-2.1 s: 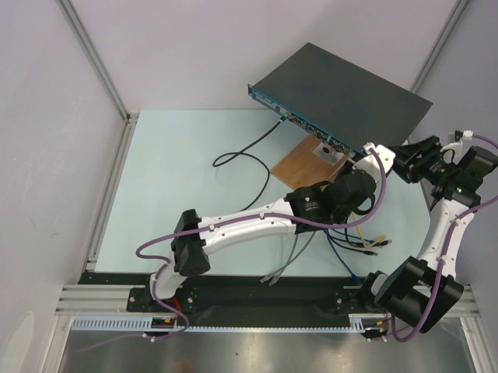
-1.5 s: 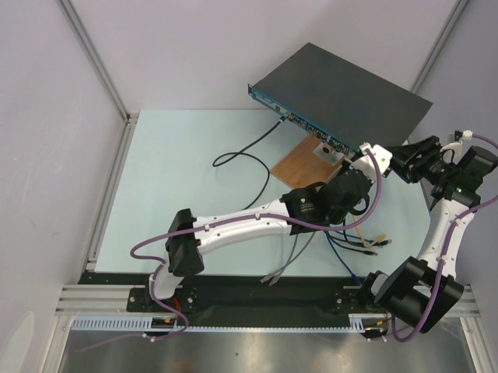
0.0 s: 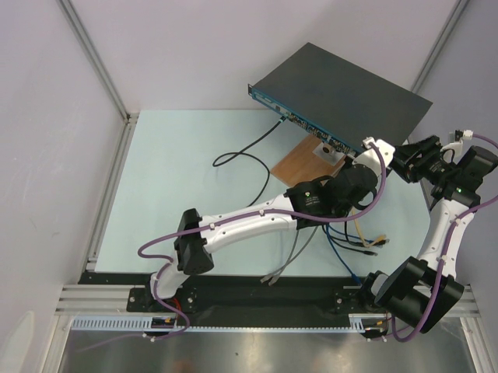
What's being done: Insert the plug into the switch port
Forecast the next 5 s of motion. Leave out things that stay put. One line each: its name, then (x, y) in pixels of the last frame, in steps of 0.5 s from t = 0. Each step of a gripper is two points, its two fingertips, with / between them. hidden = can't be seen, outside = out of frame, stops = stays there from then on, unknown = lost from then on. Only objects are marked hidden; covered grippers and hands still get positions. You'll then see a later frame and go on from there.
black ethernet cable: (357, 211) (358, 211) (358, 211) (359, 211) (364, 209) (349, 216) (332, 223) (339, 217) (354, 222) stops
robot's left gripper: (359, 168)/(359, 168) (358, 166)/(358, 166) (358, 167)/(358, 167) (360, 169)/(360, 169) (366, 167)/(366, 167) (356, 174)/(356, 174) (340, 172)/(340, 172) (356, 166)/(356, 166) (366, 164)/(366, 164) stops
robot's right gripper: (383, 149)/(385, 159) (383, 149)/(385, 159) (383, 149)/(385, 159) (383, 149)/(385, 159) (383, 149)/(385, 159) (382, 150)/(385, 160) (402, 147)/(406, 160) (386, 143)/(388, 147) (370, 148)/(370, 149) stops

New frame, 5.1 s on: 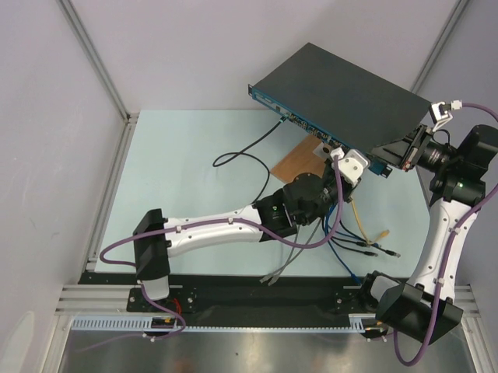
robot's left gripper: (366, 164)/(366, 164) (376, 165)/(376, 165) (364, 178)/(364, 178) (356, 172)/(356, 172) (357, 174)/(357, 174) (356, 174)/(356, 174) (356, 173)/(356, 173) (357, 172)/(357, 172) (358, 171)/(358, 171) (361, 169)/(361, 169) (359, 168)/(365, 173)
robot's right gripper: (368, 149)/(368, 149) (384, 140)/(388, 148) (411, 145)/(412, 163) (398, 144)/(396, 162) (386, 146)/(384, 155) stops

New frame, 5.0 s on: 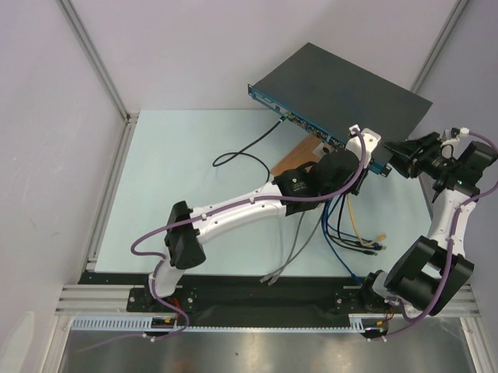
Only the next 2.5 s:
robot's left gripper: (358, 168)/(365, 172) (359, 170)/(359, 170) (358, 168)/(365, 172) (306, 146)/(329, 169) (189, 131)/(214, 130) (176, 151)/(203, 158)
robot's right gripper: (385, 144)/(384, 154) (385, 145)/(384, 155) (385, 145)/(384, 155) (389, 144)/(388, 154) (420, 136)/(431, 150) (372, 162)/(393, 166)

